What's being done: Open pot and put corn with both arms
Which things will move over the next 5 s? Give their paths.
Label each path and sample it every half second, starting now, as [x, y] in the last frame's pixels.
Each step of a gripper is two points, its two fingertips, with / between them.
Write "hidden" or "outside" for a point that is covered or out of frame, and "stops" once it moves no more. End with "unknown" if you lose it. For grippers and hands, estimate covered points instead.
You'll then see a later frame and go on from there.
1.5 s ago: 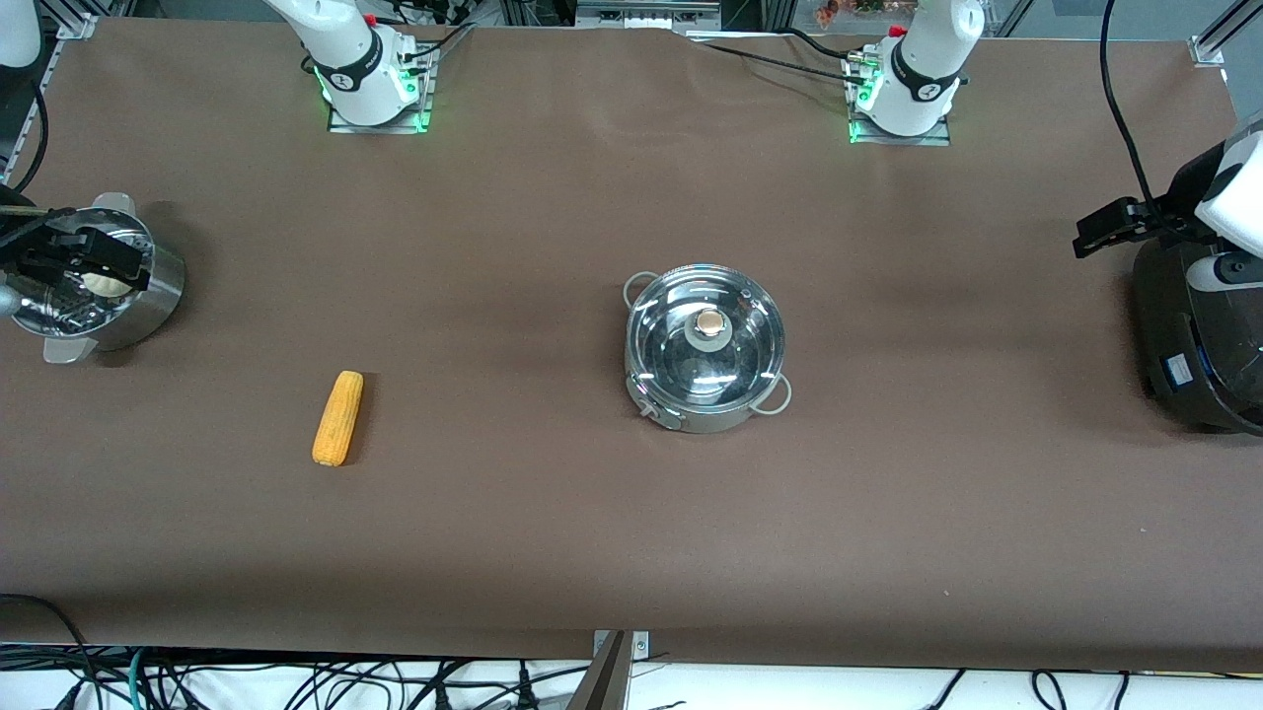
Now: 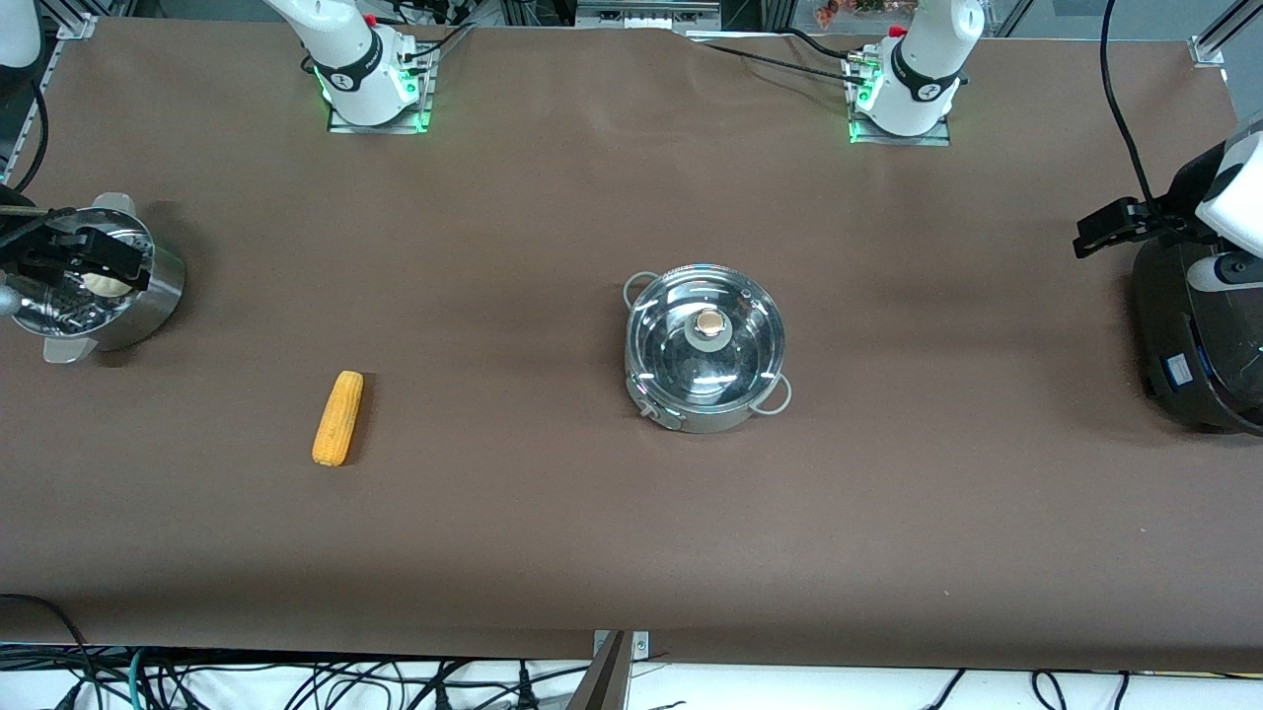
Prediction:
robot's left gripper: [1079, 249]/[1158, 241] [1079, 249]/[1158, 241] [1079, 249]/[1158, 241] [1079, 249]/[1158, 241] [1078, 249]/[1158, 241] [1063, 250]/[1141, 242] [942, 272]/[1013, 267] [801, 275]/[869, 269] [727, 290]/[791, 289] [691, 305]/[752, 306] [678, 317]/[737, 319]
robot's right gripper: [63, 281]/[143, 284] [63, 281]/[143, 284] [63, 281]/[143, 284] [89, 298]/[165, 301] [125, 331]/[197, 333] [206, 377]/[270, 380] [269, 404]/[327, 407] [283, 415]/[337, 420] [304, 409]/[354, 417] [312, 410]/[361, 418] [333, 413]/[355, 417]

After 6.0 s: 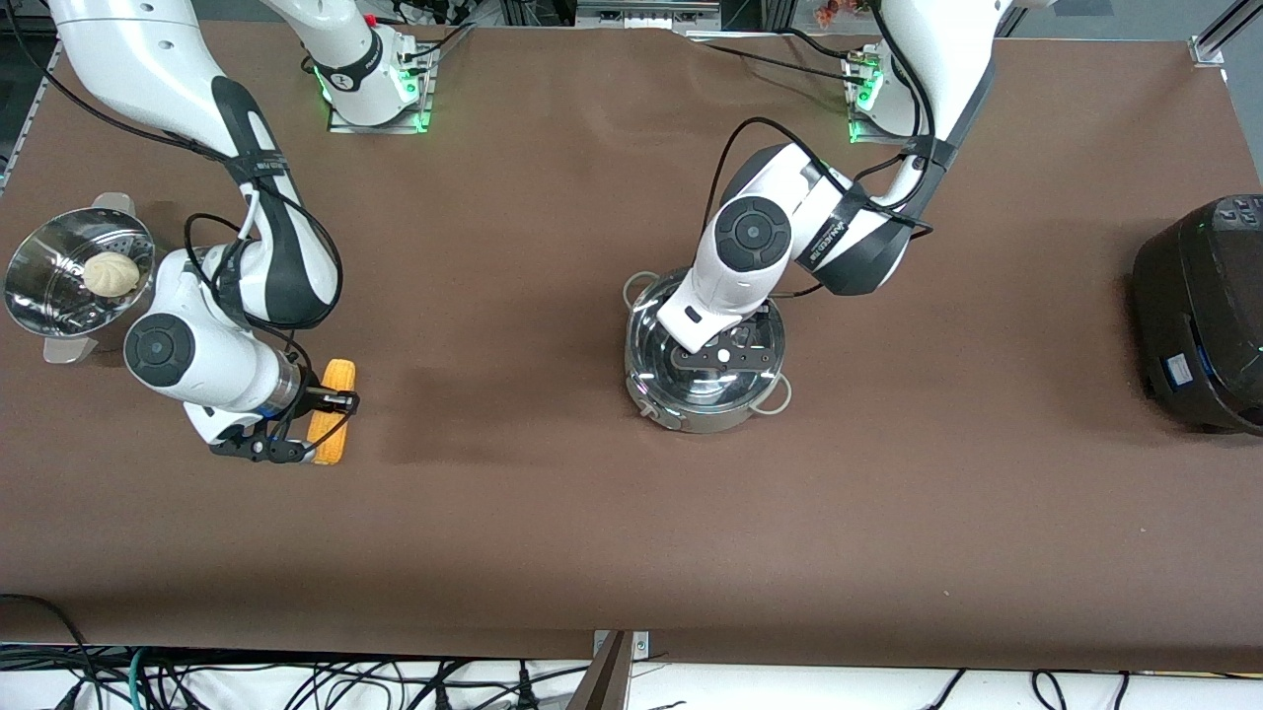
yellow corn cob: [332, 412] [321, 406] [320, 406] [354, 400] [461, 370] [573, 347] [671, 328] [699, 322] [707, 329] [705, 342] [701, 355]
glass pot lid with knob: [707, 335] [707, 335] [708, 335] [736, 326] [822, 330] [917, 330] [964, 338] [973, 339] [960, 340] stops
robot's left gripper: [684, 326]/[730, 328] [690, 328]/[724, 329] [692, 329]/[723, 330] [712, 313]/[745, 312] [812, 322]/[847, 319] [916, 318]/[950, 319] [959, 327]/[991, 331] [971, 327]/[1000, 329] [958, 331]/[986, 332] stops
robot's right gripper: [328, 407]/[346, 409] [315, 400]/[335, 401] [317, 400]/[337, 401] [348, 395]/[369, 395] [442, 369]/[463, 371] [566, 345]/[587, 347] [666, 324]/[686, 325] [691, 321]/[711, 321] [699, 325]/[718, 325] [689, 332]/[717, 331] [676, 328]/[732, 327]

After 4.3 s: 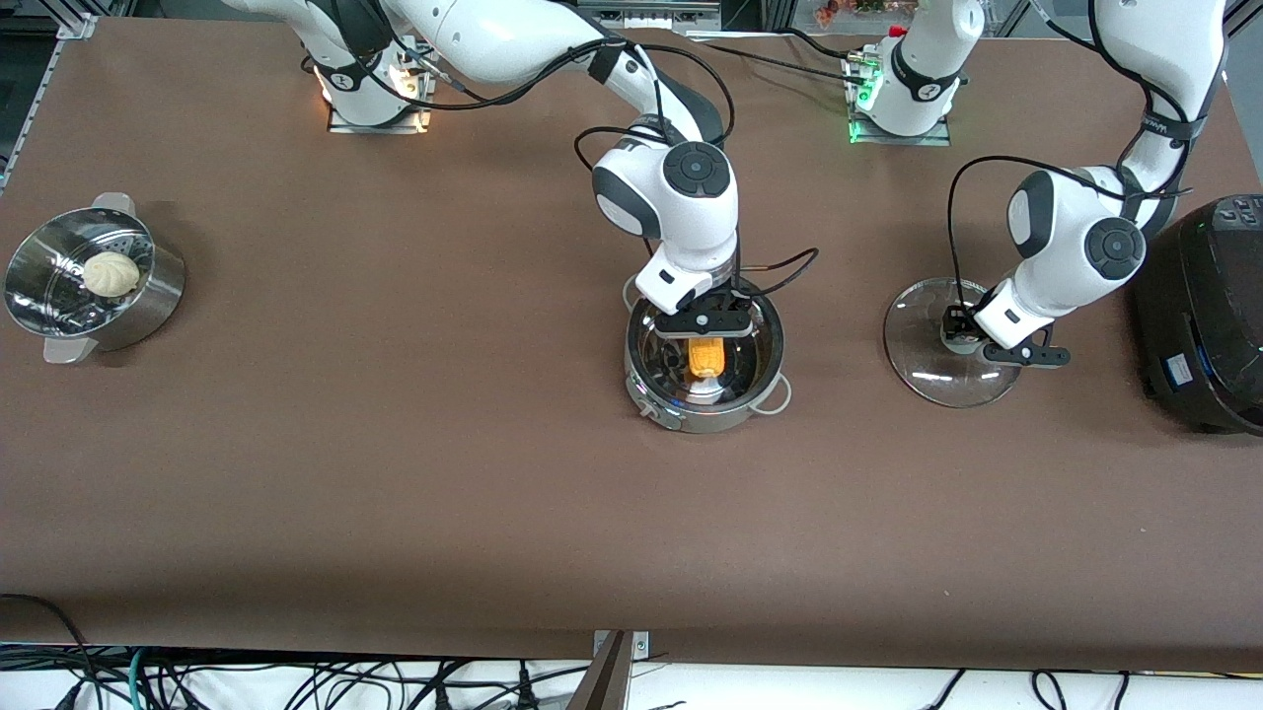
robot's left gripper: [951, 335]/[979, 336] [951, 335]/[979, 336] [958, 335]/[1011, 337] [996, 314]/[1055, 316] [1071, 274]/[1143, 276] [1120, 231]/[1202, 232] [1125, 230]/[1208, 231] [1125, 230]/[1209, 230] [1119, 234]/[1203, 233] [1114, 235]/[1198, 234] [1099, 235]/[1183, 235]
robot's right gripper: [695, 330]/[714, 329] [677, 330]/[730, 328] [674, 327]/[731, 325] [618, 335]/[681, 327] [493, 352]/[564, 343] [328, 333]/[404, 335] [138, 346]/[214, 344] [111, 344]/[186, 345] [87, 323]/[159, 334] [90, 243]/[162, 254] [111, 246]/[182, 251]

